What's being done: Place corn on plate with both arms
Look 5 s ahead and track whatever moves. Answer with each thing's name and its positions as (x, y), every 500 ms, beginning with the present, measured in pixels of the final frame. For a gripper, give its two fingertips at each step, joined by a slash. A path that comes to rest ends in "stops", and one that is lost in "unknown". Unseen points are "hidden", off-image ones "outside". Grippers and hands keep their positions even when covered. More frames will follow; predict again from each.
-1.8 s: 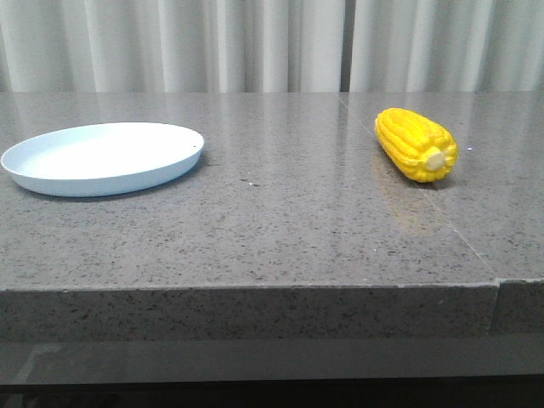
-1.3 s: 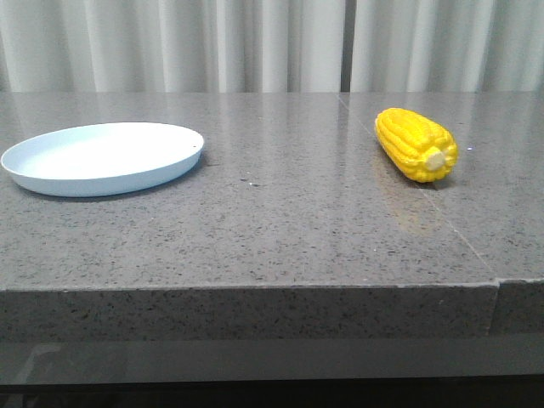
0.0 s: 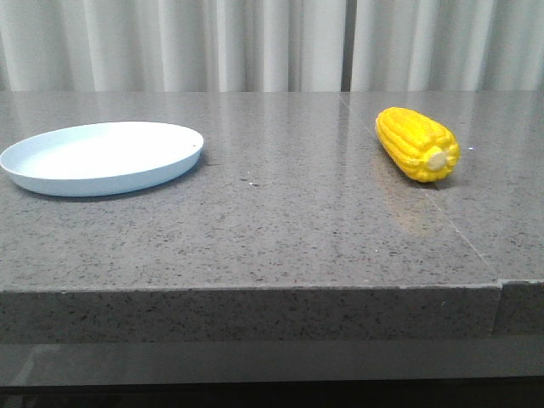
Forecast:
light blue plate: (103, 159) (103, 159) (103, 159) (103, 159) (103, 159) (103, 159) (104, 162) (163, 117) (203, 123) (224, 163) (224, 163)
robot's left gripper: outside outside outside outside outside outside/(36, 106) (13, 124)/(24, 124) (66, 48)/(67, 47) (152, 94)/(153, 94) (108, 61)/(145, 55) outside

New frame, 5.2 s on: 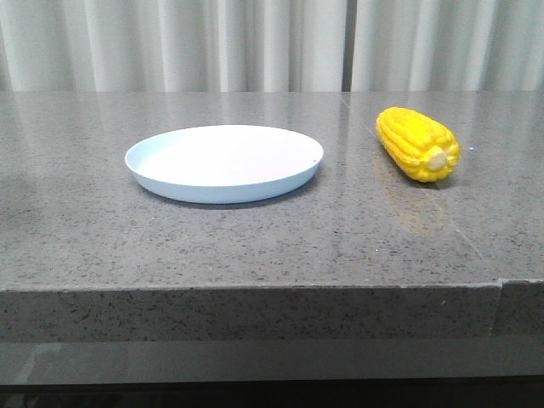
yellow corn cob: (416, 145) (416, 145) (416, 145) (416, 145) (416, 145) (416, 145) (402, 119) (375, 80) (260, 126) (254, 145) (254, 145)
robot's right gripper: outside outside outside outside outside (382, 96)/(438, 112) (383, 131)/(417, 141) (337, 65)/(374, 78) (231, 116)/(267, 133) (218, 118)/(273, 144) (302, 41)/(353, 63)

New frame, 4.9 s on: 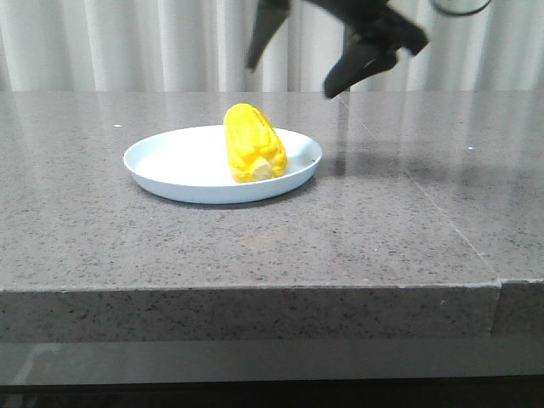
robot's right gripper: (269, 46)/(326, 74) (416, 38)/(416, 38) outside outside outside outside outside stops

